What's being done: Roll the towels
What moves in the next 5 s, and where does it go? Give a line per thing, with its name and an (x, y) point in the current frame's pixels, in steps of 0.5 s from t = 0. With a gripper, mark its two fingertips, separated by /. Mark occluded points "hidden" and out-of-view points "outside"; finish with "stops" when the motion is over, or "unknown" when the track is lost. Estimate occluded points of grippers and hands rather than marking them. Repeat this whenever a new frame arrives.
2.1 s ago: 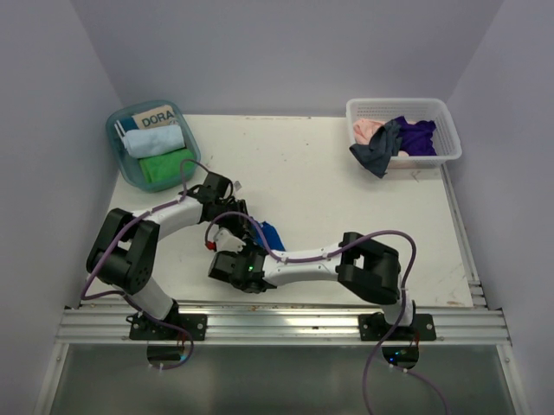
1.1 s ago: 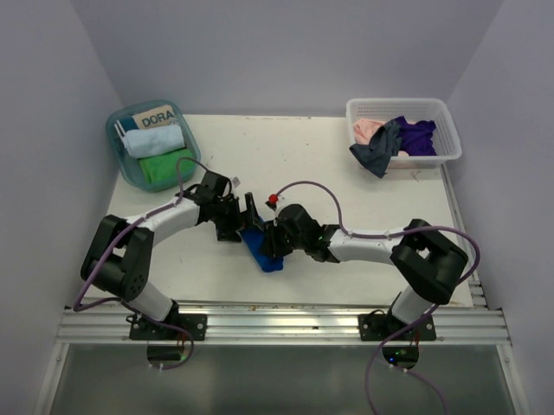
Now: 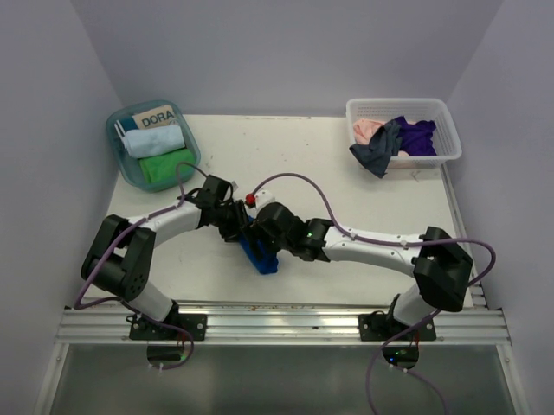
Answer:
dark blue rolled towel: (259, 246) (259, 246) (261, 245) (260, 242) (257, 240) (256, 241) (256, 239) (258, 238) (240, 199) (197, 144) (173, 154)
robot's left gripper: (248, 240)/(257, 236) (248, 240)/(256, 236) (245, 242)/(257, 236) (241, 234)/(261, 225) (242, 236)/(263, 227) (244, 240)/(263, 230) (246, 241)/(264, 232) (253, 239)/(261, 234) (253, 226)/(261, 222) (197, 146)/(203, 138) (158, 139)/(160, 129)
robot's right gripper: (251, 248)/(271, 234) (246, 268)/(261, 246) (255, 263)/(263, 249) (262, 251)/(267, 246) (258, 250)/(263, 247) (257, 249)/(262, 247) (258, 249)/(263, 247) (253, 252)/(269, 246) (277, 221)/(301, 213) (294, 218)/(319, 213) (291, 223)/(315, 218)

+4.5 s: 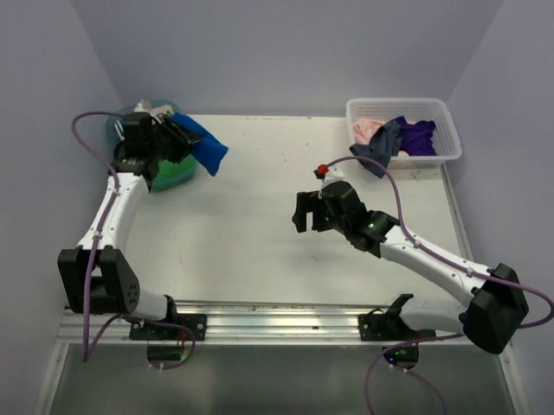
dark blue rolled towel: (197, 144) (173, 153) (160, 155) (161, 154) (163, 156) (163, 154) (164, 159) stops
robot's left gripper: (196, 146)/(202, 138) (158, 139)/(160, 129) (155, 152)/(154, 143) (163, 158)/(160, 148) (162, 163)/(157, 140) (161, 162)/(157, 137) (162, 169)/(162, 143) (161, 165)/(166, 140) (164, 171)/(171, 146) (167, 168)/(177, 144) (188, 168)/(197, 146)
robot's right gripper: (294, 218)/(319, 213) (291, 223)/(315, 218) (282, 225)/(306, 219) stops

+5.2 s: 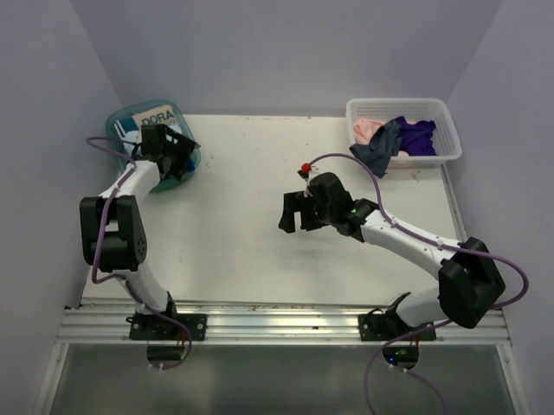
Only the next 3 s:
robot's left gripper: (188, 168)/(198, 146) (188, 164)/(198, 143) (184, 161)/(200, 139) (187, 154)/(209, 137) (227, 188)/(255, 185) (254, 209)/(282, 215) (257, 208)/(286, 215)
robot's right gripper: (280, 225)/(303, 220) (280, 226)/(303, 221) (280, 226)/(303, 221) (295, 214)/(322, 209) (326, 197)/(359, 195) (334, 201)/(367, 200) (338, 201)/(371, 201)

